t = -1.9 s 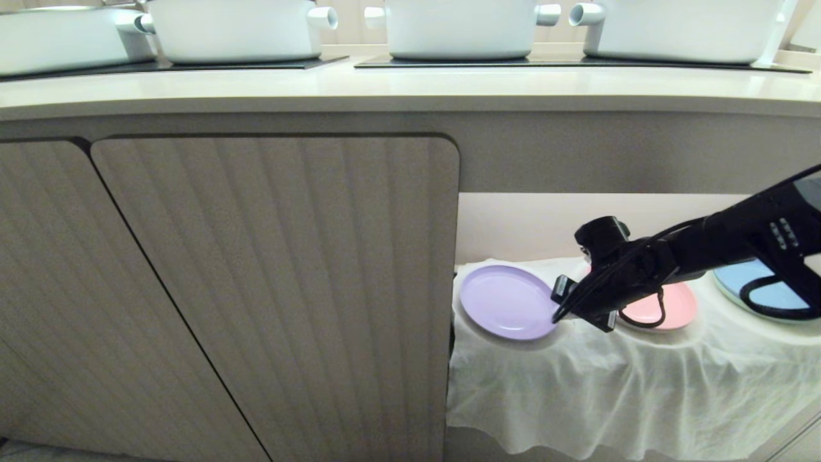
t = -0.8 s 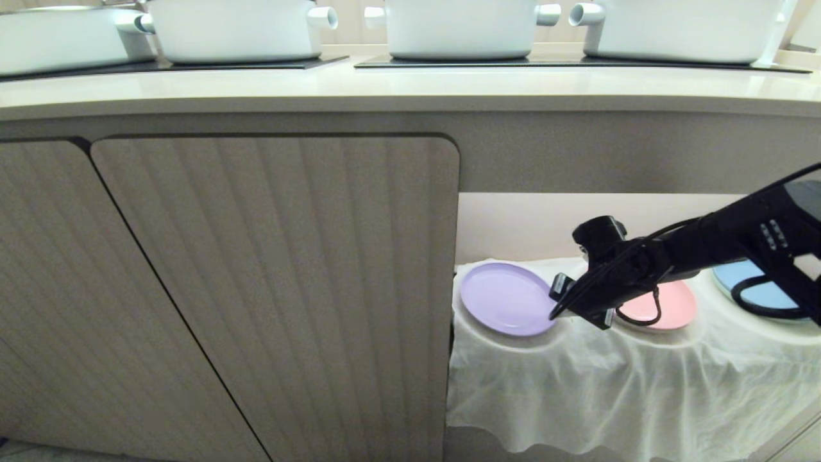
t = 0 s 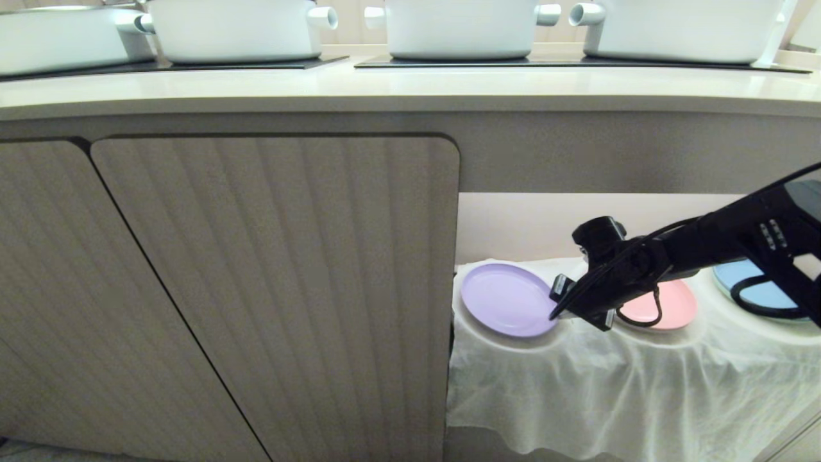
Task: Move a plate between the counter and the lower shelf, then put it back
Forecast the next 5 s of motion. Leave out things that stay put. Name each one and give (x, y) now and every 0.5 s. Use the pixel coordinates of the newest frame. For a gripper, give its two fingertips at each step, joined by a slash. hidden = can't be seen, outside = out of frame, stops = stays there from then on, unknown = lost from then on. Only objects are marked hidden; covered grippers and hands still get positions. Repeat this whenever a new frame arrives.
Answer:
robot's right gripper: (556, 317)/(558, 318) (556, 318)/(558, 319) (543, 309)/(571, 326) (538, 307)/(577, 330) (535, 307)/(580, 332) (535, 307)/(583, 334) (536, 312)/(586, 339) (537, 314)/(589, 341) (539, 316)/(593, 342) (555, 327)/(582, 340) (572, 334)/(574, 335)

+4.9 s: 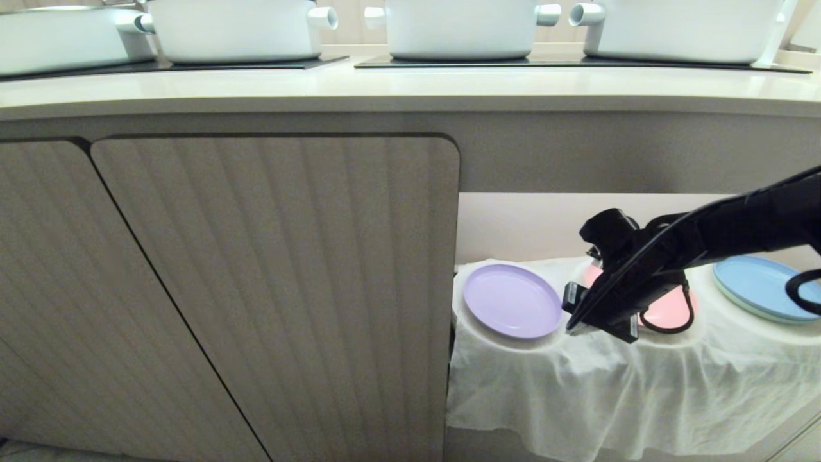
robot's right gripper: (571, 334)/(573, 335) (578, 342)/(580, 343) (588, 352)/(590, 353) (602, 378)/(605, 379) (627, 398)/(630, 399) (658, 392)/(661, 393) (726, 410)/(729, 411) (779, 422)/(782, 423) (799, 418)/(802, 418) outside outside

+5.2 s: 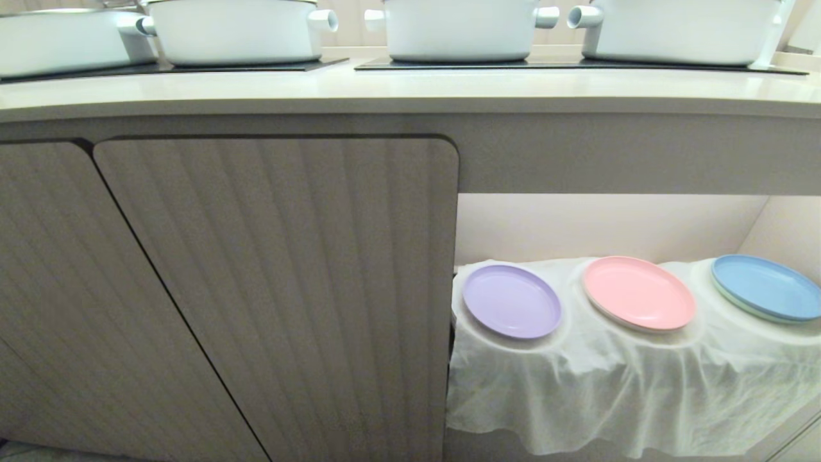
robot's right gripper: outside outside outside outside outside outside outside outside (771, 438)/(773, 436) (655, 382)/(656, 381) (604, 345)/(605, 344)

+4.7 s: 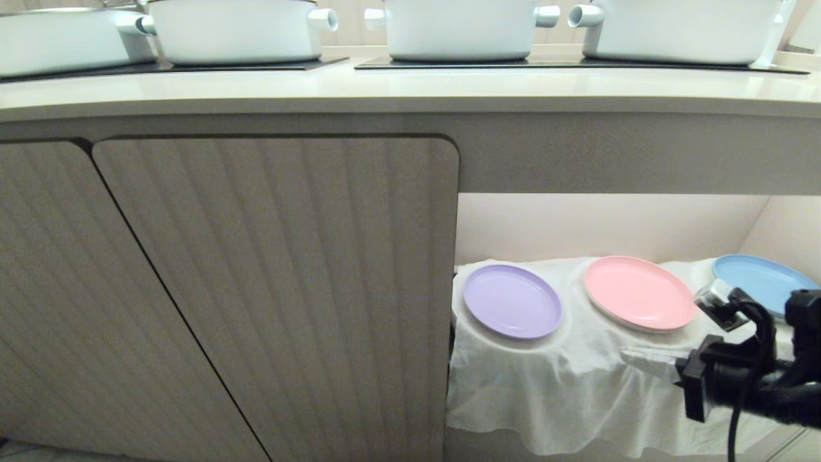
robot's right gripper: (624, 359)/(625, 358) (597, 339)/(598, 339) (601, 362)/(602, 362) (601, 361)/(603, 361) (604, 352)/(606, 352) (586, 341)/(588, 342) (582, 333)/(583, 334) (569, 333)/(596, 337) (553, 319)/(590, 326) (543, 313)/(583, 321) (537, 307)/(578, 316)

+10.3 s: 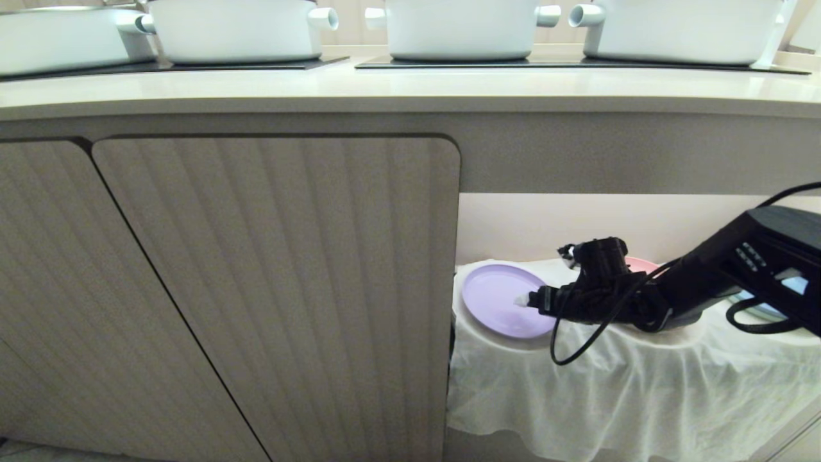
purple plate: (511, 302) (511, 302) (511, 302) (506, 301) (502, 299) (500, 302) (503, 306) (509, 308) (515, 309) (521, 314) (528, 326)
robot's right gripper: (518, 308)/(560, 318) (519, 309)/(561, 319) (523, 311)/(557, 319) (535, 313)/(543, 315) (537, 313)/(540, 314) (538, 314)/(542, 315) (542, 315)/(546, 315) (550, 312)/(553, 313) (558, 306)/(561, 307) (565, 310)/(568, 310) (572, 324)/(575, 325)

